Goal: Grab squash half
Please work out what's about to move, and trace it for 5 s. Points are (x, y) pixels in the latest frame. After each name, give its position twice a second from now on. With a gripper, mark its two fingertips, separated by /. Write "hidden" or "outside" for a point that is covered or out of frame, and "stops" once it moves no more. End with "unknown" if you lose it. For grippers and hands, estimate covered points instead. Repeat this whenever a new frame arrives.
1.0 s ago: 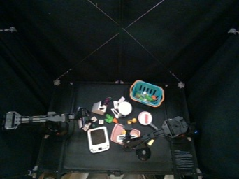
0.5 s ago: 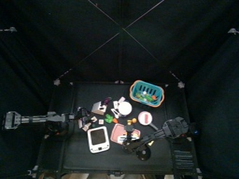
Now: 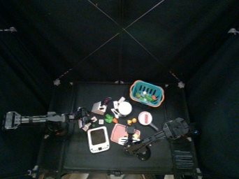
robot's left gripper: (94, 114)/(95, 122) (94, 114)/(95, 122) (95, 115)/(95, 123) (103, 125)/(102, 134) (121, 129)/(122, 136) (123, 136)/(125, 143) (121, 136)/(122, 144) (122, 134)/(126, 141) (126, 136)/(129, 143) (128, 136)/(131, 143) (127, 135)/(131, 142)
robot's right gripper: (125, 139)/(131, 139) (123, 139)/(132, 141) (125, 135)/(134, 135) (134, 125)/(142, 123) (137, 114)/(143, 111) (144, 114)/(151, 111) (145, 114)/(152, 111) stops

